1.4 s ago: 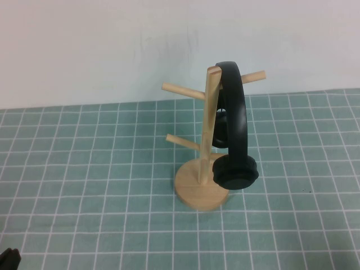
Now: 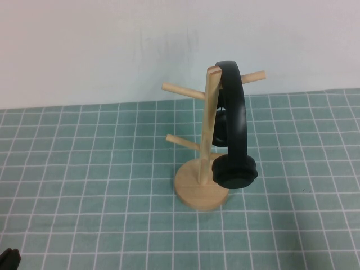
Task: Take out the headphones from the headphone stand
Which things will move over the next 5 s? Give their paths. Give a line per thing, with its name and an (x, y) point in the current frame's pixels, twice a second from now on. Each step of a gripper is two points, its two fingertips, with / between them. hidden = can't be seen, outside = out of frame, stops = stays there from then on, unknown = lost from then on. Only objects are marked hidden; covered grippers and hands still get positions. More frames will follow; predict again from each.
black headphones: (234, 127) (234, 127) (234, 127) (234, 127) (234, 127) (234, 127) (234, 127) (234, 127) (237, 126) (252, 120) (305, 86)
right gripper: outside outside outside outside (298, 145)/(299, 140) (265, 128)/(267, 122) (238, 112)/(241, 107) (232, 111)/(235, 106) (215, 119)/(222, 113) (218, 119)/(222, 114) (265, 88)/(268, 85)

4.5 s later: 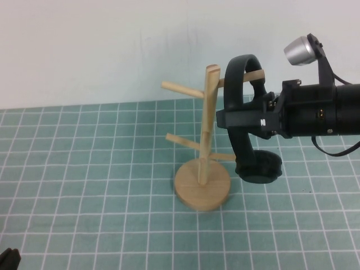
black headphones: (252, 120) (305, 86) (352, 167) (342, 181) (333, 195) (325, 207) stops
right gripper: (218, 119)/(222, 114) (265, 88)/(268, 85) (314, 141)/(318, 117) outside outside outside outside outside outside outside outside

